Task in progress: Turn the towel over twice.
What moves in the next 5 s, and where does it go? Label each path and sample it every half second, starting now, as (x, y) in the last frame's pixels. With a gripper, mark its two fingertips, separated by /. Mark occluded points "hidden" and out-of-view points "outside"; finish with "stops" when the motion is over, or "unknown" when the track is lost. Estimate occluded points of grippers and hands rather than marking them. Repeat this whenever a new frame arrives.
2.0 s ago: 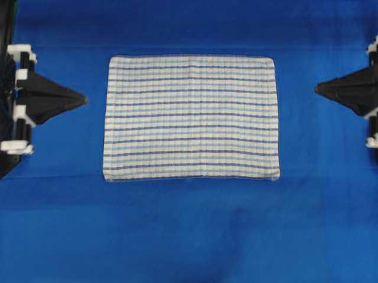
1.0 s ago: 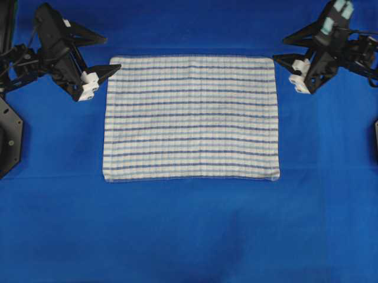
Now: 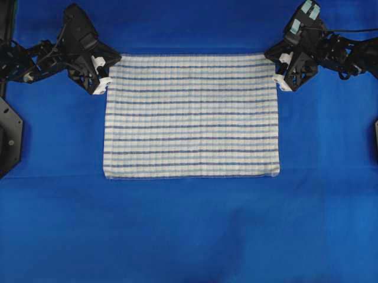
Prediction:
blue-striped white towel: (191, 116) (193, 110) (197, 70) (200, 34) (202, 22) (200, 71) (199, 101) (199, 111) (199, 115) (200, 121) (200, 121)
robot's left gripper: (116, 51)/(118, 55) (121, 41)/(123, 44) outside outside outside (111, 66)/(112, 71) (115, 136)/(115, 141) (119, 162)/(119, 166) (121, 168)/(120, 172) (127, 151)/(121, 190) (125, 122)/(121, 164)
robot's right gripper: (268, 61)/(274, 52) (270, 50)/(276, 41) (278, 5)/outside outside outside (296, 67)/(300, 53) (289, 133)/(291, 120) (283, 163)/(284, 150) (285, 169)/(285, 156) (279, 178)/(280, 145) (287, 146)/(286, 107)

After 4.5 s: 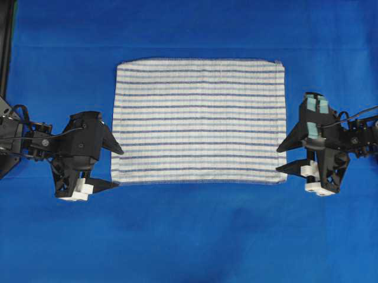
blue-striped white towel: (200, 121) (200, 121) (200, 121) (200, 121) (200, 121) (200, 121) (200, 121) (200, 99) (202, 60) (200, 27) (197, 17)
robot's left gripper: (127, 151)/(121, 190) (125, 121)/(121, 162) (110, 84)/(110, 128) (112, 59)/(120, 99) (115, 41)/(128, 74) (121, 43)/(135, 72) (126, 60)/(128, 63) (132, 49)/(133, 52) outside outside outside
robot's right gripper: (279, 178)/(280, 145) (287, 145)/(286, 106) (293, 102)/(299, 63) (284, 75)/(298, 42) (274, 65)/(290, 40) (268, 74)/(283, 51) (273, 67)/(278, 59) (273, 59)/(279, 50) outside outside outside

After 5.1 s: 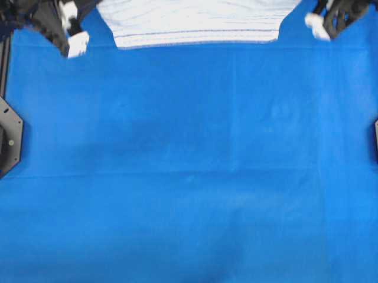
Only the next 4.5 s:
blue-striped white towel: (197, 16) (201, 65) (200, 93) (199, 102) (197, 107) (197, 110) (197, 113) stops
robot's left gripper: outside (122, 80)/(123, 85) (131, 139)/(131, 143) (127, 160)/(126, 164) (128, 161)/(128, 165) (128, 149)/(123, 176) (128, 127)/(124, 158) (89, 93)/(88, 126) (66, 99)/(65, 131) (66, 99)/(64, 131)
robot's right gripper: outside (294, 78)/(299, 66) (286, 138)/(290, 127) (277, 154)/(281, 143) (274, 158)/(278, 147) (264, 170)/(273, 137) (278, 135)/(289, 97) (333, 101)/(345, 60) (339, 107)/(350, 73) (338, 108)/(349, 75)

